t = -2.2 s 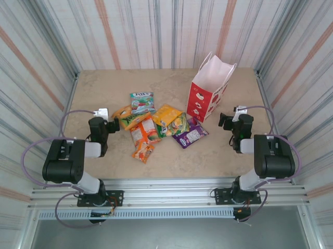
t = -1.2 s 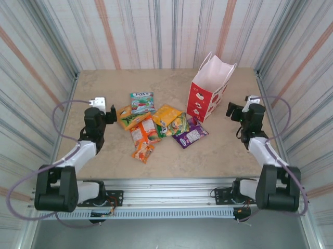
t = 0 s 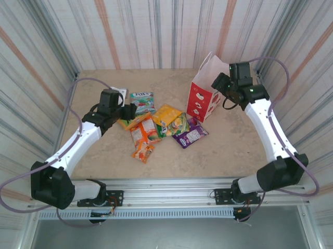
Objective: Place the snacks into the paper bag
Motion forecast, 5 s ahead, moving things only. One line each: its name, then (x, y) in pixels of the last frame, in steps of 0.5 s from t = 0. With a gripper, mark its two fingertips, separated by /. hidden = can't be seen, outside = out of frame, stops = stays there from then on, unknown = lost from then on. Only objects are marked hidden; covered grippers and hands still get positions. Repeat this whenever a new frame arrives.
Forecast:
red and white paper bag: (209, 89) (209, 89) (221, 87) (229, 101) (226, 110) (228, 110) (229, 111) stops
robot's left gripper: (122, 107)/(136, 108) (123, 108)/(137, 109) (124, 107)/(138, 108) (134, 111)/(145, 113) (135, 116)/(146, 117) (136, 116)/(146, 117) (136, 118)/(147, 118) (135, 120)/(145, 118) (122, 125)/(130, 119) (123, 131)/(128, 121) (126, 126)/(128, 122)
robot's right gripper: (216, 82)/(229, 92) (218, 86)/(223, 91) (235, 88)/(235, 88) (244, 98)/(245, 98) (241, 109)/(242, 109) (247, 105)/(247, 105) (246, 106)/(247, 106) (242, 104)/(255, 109) (247, 106)/(263, 111) (235, 113)/(250, 116) (227, 116)/(242, 118)

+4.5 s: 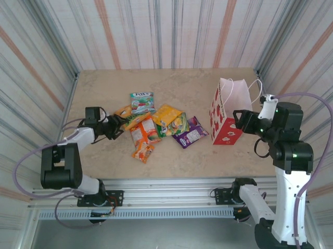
orange and green chip bag: (131, 116) (131, 116) (128, 114) (134, 104) (153, 106) (158, 111) (161, 112) (162, 113) (180, 95) (221, 67) (253, 72)
robot's left gripper: (123, 131)/(128, 121) (126, 125)/(128, 122) (123, 116)/(123, 116) (126, 106)/(126, 106) (148, 109)/(148, 109) (152, 111)/(152, 111) (156, 111)/(156, 111) (154, 111)/(158, 108) (137, 103)/(145, 98) (134, 106)/(143, 102) (137, 108)/(146, 104)
robot's right gripper: (234, 113)/(250, 116) (228, 116)/(242, 118) (226, 115)/(238, 116) (221, 114)/(233, 111) (197, 123)/(205, 109) (172, 124)/(174, 106) (163, 120)/(164, 111) (165, 116)/(165, 116) (182, 103)/(182, 103) (226, 73)/(226, 73) (254, 83)/(254, 83)

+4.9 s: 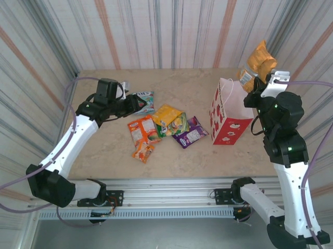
orange and green chip bag: (256, 67) (242, 92) (237, 98) (235, 108) (235, 109) hidden hidden (233, 109) stops
teal Fox's candy bag: (143, 103) (143, 103) (143, 103) (143, 103) (143, 103) (143, 103) (143, 103) (143, 103) (142, 103) (142, 104) (139, 94)
robot's left gripper: (137, 108)/(145, 104) (138, 109)/(146, 105) (139, 110)/(148, 107) (140, 112)/(148, 108) (140, 113)/(148, 109) (129, 111)/(137, 106) (128, 115)/(135, 110) (128, 107)/(135, 103) (133, 101)/(136, 99) (135, 100)/(135, 100) (135, 87)/(135, 87)
robot's right gripper: (256, 79)/(256, 79) (243, 97)/(244, 97) (237, 100)/(241, 101) (233, 97)/(245, 99) (215, 86)/(228, 85) (177, 98)/(189, 93) (167, 109)/(178, 106) (162, 113)/(173, 109) (160, 114)/(170, 111) (164, 114)/(175, 110) (166, 108)/(177, 105)

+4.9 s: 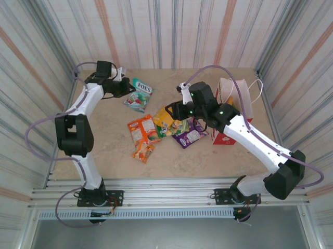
teal Fox's candy bag: (139, 95) (142, 89) (151, 87) (159, 86) (164, 86) (176, 84) (216, 74) (257, 64) (243, 85) hidden hidden
robot's left gripper: (135, 90)/(135, 90) (136, 85)/(136, 85) (138, 85)/(138, 85) (150, 85)/(150, 85) (151, 84)/(151, 84) (152, 83)/(155, 84) (147, 87)/(153, 87) (148, 94)/(154, 93) (148, 99)/(154, 97) (147, 107)/(153, 105) (135, 126)/(142, 123)
robot's right gripper: (166, 109)/(177, 106) (167, 103)/(177, 100) (170, 97)/(180, 93) (167, 93)/(176, 89) (169, 94)/(172, 91) (176, 91)/(178, 90) (217, 70)/(220, 69) (255, 74)/(258, 75) (241, 94)/(243, 95) (236, 93)/(244, 96) (215, 93)/(226, 92)

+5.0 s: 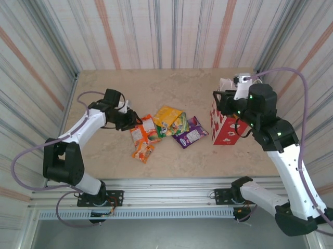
small orange snack packet: (143, 152) (143, 152) (144, 148) (145, 145) (147, 135) (154, 115) (161, 98) (169, 97) (177, 96) (218, 79) (243, 81)
robot's left gripper: (135, 127)/(142, 123) (129, 150)/(137, 146) (130, 156)/(137, 151) (138, 156)/(139, 155) (141, 134)/(141, 134) (146, 109)/(146, 109) (151, 102)/(151, 102) (162, 102)/(162, 102) (161, 101)/(163, 102) (148, 111)/(155, 108) (148, 120)/(155, 117)
robot's right gripper: (214, 94)/(225, 93) (184, 113)/(194, 108) (177, 115)/(186, 109) (176, 116)/(185, 110) (175, 114)/(185, 109) (173, 110)/(182, 105) (171, 105)/(178, 102) (175, 104)/(178, 102) (180, 102)/(180, 102) (220, 73)/(221, 73) (253, 79)/(254, 80)

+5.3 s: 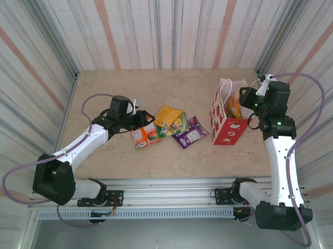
orange Fox's candy bag: (144, 132) (144, 132) (144, 132) (144, 132) (144, 132) (143, 129) (139, 117) (154, 109) (163, 106) (171, 106) (205, 74)
robot's left gripper: (147, 122)/(154, 119) (141, 123)/(148, 119) (133, 126)/(139, 122) (130, 132)/(137, 127) (131, 129)/(137, 126) (133, 124)/(134, 124) (133, 108)/(134, 107) (147, 100)/(147, 100) (153, 97)/(154, 98) (158, 96)/(159, 96) (151, 99)/(157, 98)
robot's right gripper: (241, 90)/(247, 93) (217, 90)/(226, 91) (180, 105)/(189, 102) (167, 110)/(175, 106) (165, 110)/(173, 107) (166, 112)/(174, 108) (170, 112)/(179, 108) (168, 112)/(177, 106) (172, 110)/(176, 105) (180, 108)/(180, 107) (203, 83)/(205, 83)

